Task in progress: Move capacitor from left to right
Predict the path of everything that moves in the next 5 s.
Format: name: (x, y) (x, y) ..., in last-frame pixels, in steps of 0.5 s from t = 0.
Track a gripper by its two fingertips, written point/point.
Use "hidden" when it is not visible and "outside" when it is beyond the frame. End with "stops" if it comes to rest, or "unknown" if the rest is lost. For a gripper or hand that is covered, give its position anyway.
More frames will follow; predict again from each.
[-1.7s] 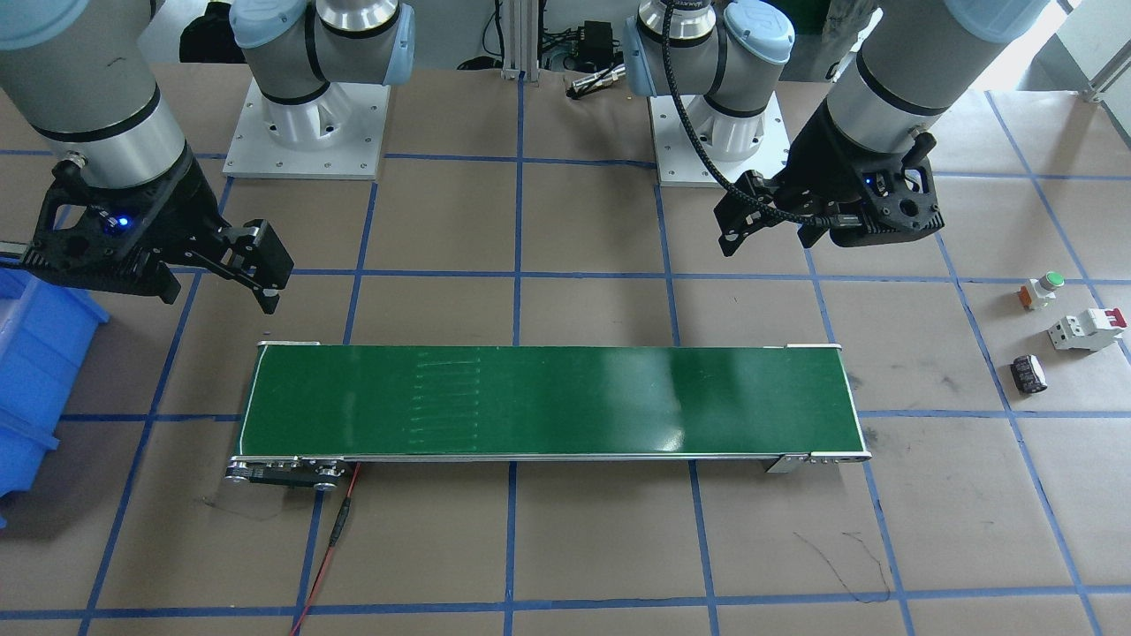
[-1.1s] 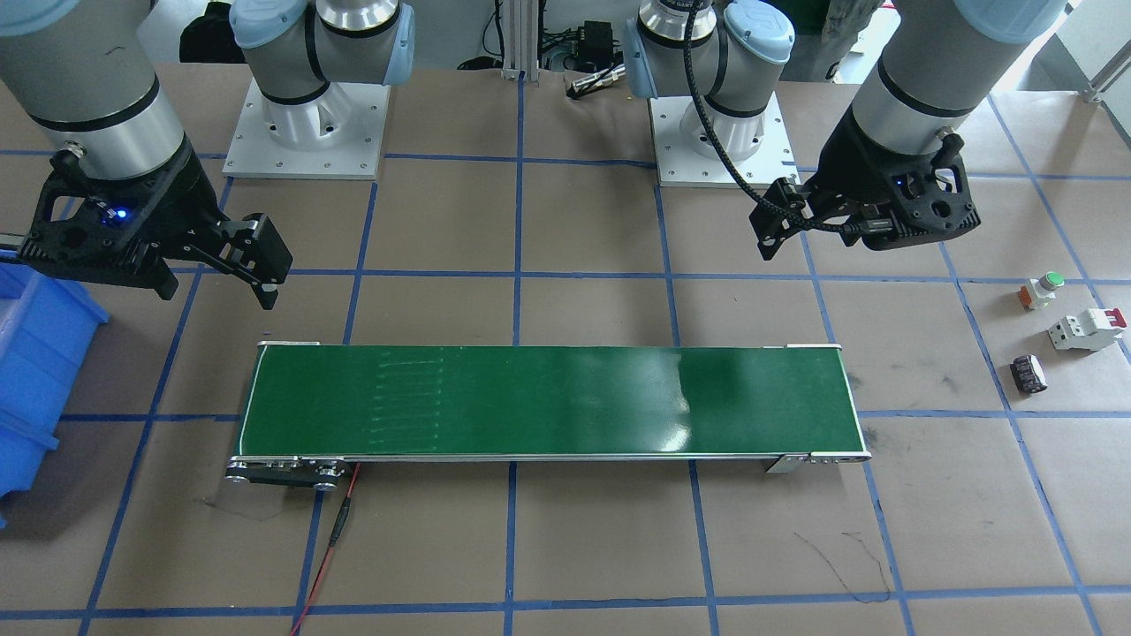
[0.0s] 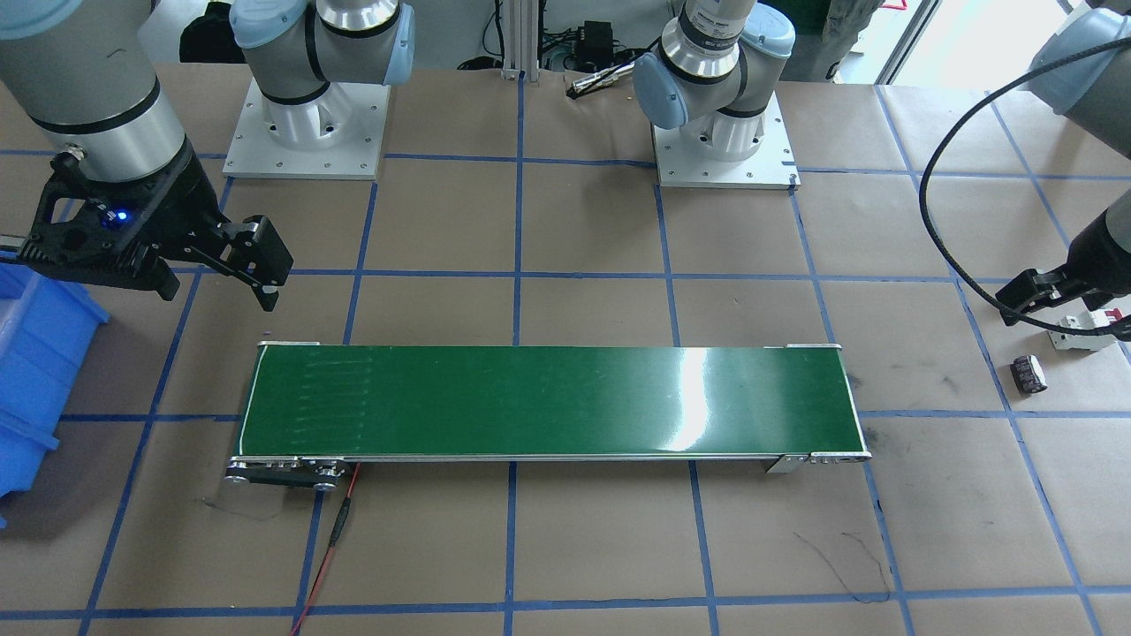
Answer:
black cylindrical capacitor: (1029, 375) (1029, 375) (1029, 375) (1029, 375) (1029, 375) (1029, 375) (1029, 375) (1029, 375) (1033, 366) (1043, 351) (971, 359)
robot's left gripper: (1083, 304)/(1007, 318) (1081, 323)/(1006, 325) (1092, 326)/(1021, 326) (1096, 346)/(1027, 346) (1083, 372)/(1019, 372) (1064, 375)/(1009, 376) (1043, 371)/(995, 373) (1034, 367)/(1005, 368) (1034, 364)/(1012, 365) (1054, 348)/(1030, 351) (992, 332)/(967, 338)

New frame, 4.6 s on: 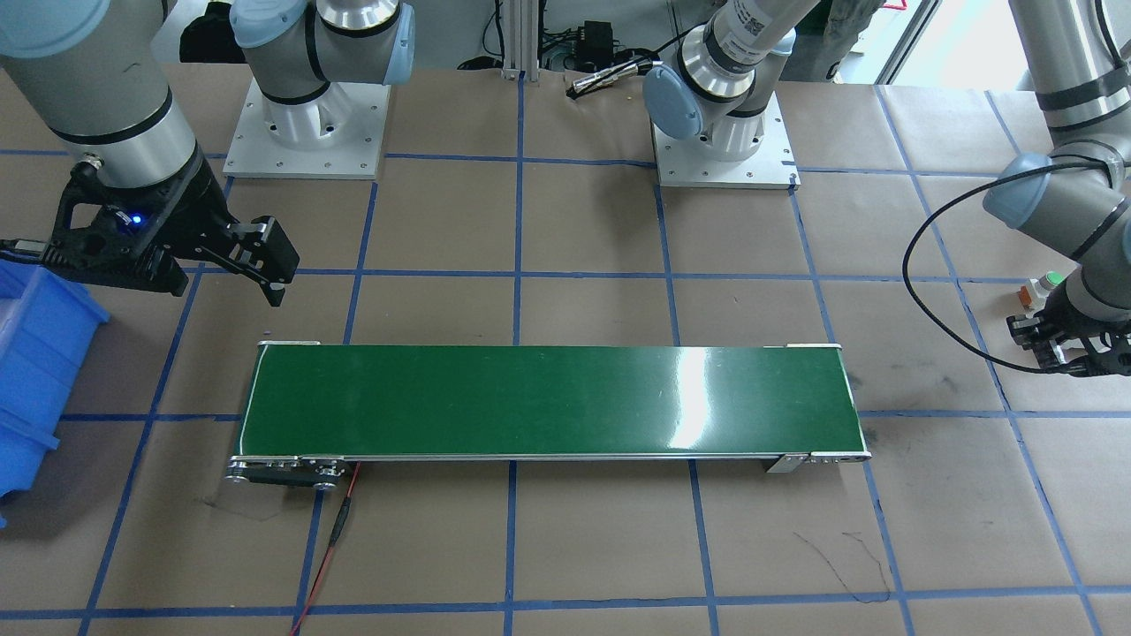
black cylindrical capacitor: (1044, 348) (953, 362) (861, 376) (823, 385) (800, 392) (785, 396) (769, 397) (734, 397) (704, 397) (677, 397) (649, 397)
robot's left gripper: (1049, 342)/(1025, 345) (974, 336)/(949, 343) (864, 367)/(841, 375) (802, 373)/(780, 381) (791, 376)/(769, 384) (787, 383)/(766, 390) (795, 357)/(750, 373) (844, 327)/(778, 349) (914, 315)/(842, 342) (975, 279)/(905, 311) (923, 272)/(846, 297)
robot's right gripper: (275, 299)/(187, 289) (262, 300)/(172, 288) (268, 306)/(179, 295) (299, 323)/(215, 317) (317, 338)/(236, 338) (345, 353)/(270, 354) (361, 358)/(287, 361) (369, 358)/(297, 365) (382, 372)/(313, 382) (383, 383)/(320, 393) (385, 389)/(324, 399)

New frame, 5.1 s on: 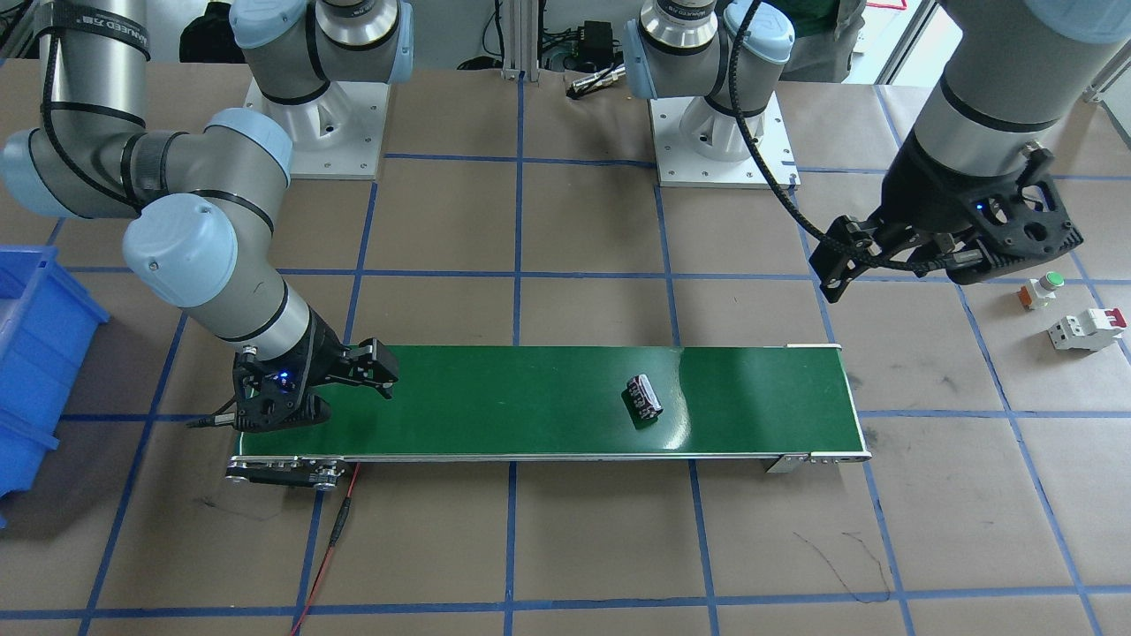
black cylindrical capacitor: (643, 397) (611, 397) (579, 397) (548, 397) (517, 397) (487, 397) (456, 398) (423, 399) (391, 400) (355, 400) (315, 395)
robot's left gripper: (910, 271)/(831, 295) (886, 268)/(804, 289) (840, 268)/(758, 282) (830, 263)/(748, 274) (830, 252)/(748, 264) (833, 245)/(750, 256) (839, 225)/(756, 234) stops
robot's right gripper: (386, 390)/(323, 400) (387, 393)/(320, 406) (389, 392)/(324, 405) (390, 392)/(324, 404) (397, 392)/(334, 405) (409, 389)/(347, 404) (407, 387)/(345, 402) (407, 387)/(345, 401) (403, 389)/(342, 402) (388, 388)/(339, 397) (355, 385)/(329, 388)

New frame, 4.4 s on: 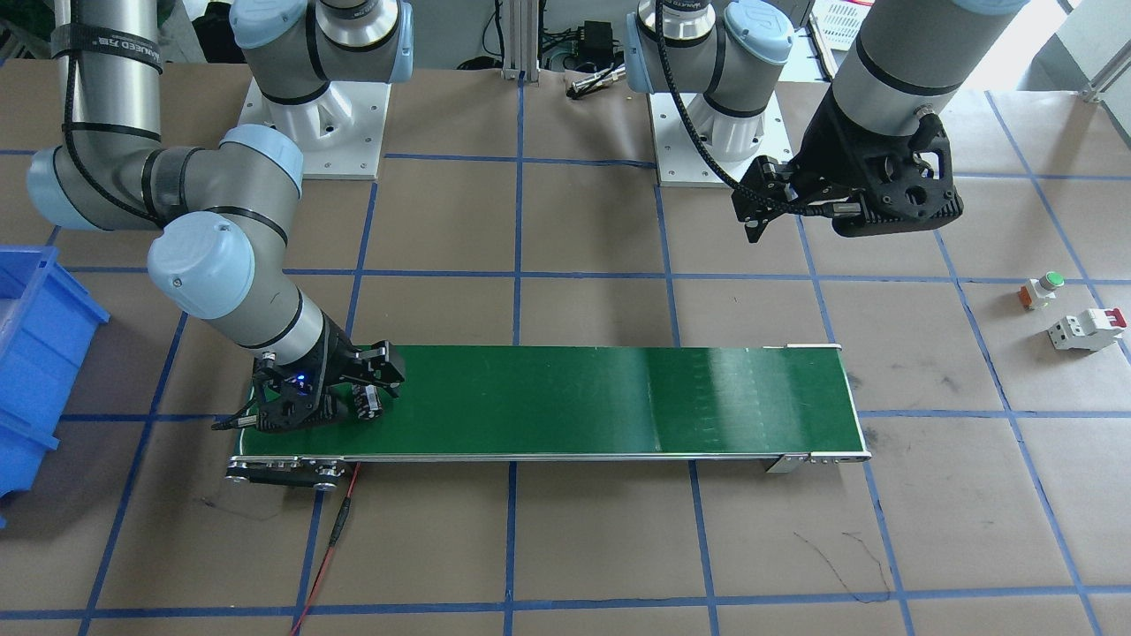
black cylindrical capacitor: (368, 401) (327, 397) (286, 392) hidden hidden hidden hidden hidden hidden hidden hidden
robot's right gripper: (395, 387)/(338, 398) (367, 383)/(343, 386) (307, 380)/(279, 382) (130, 356)/(98, 358) outside outside outside outside (15, 389)/outside (6, 387)/outside outside

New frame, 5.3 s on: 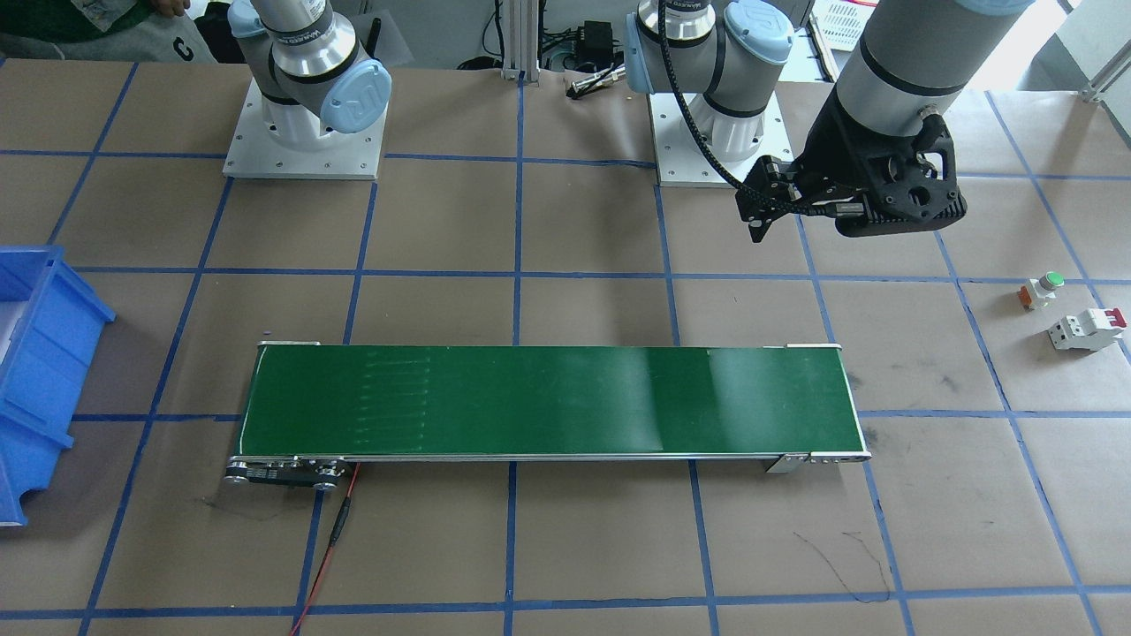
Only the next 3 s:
robot's right gripper: outside outside (88, 336)/outside (207, 334)/(119, 327) (272, 317)/(183, 312) (285, 290)/(197, 281) (280, 280)/(191, 268)

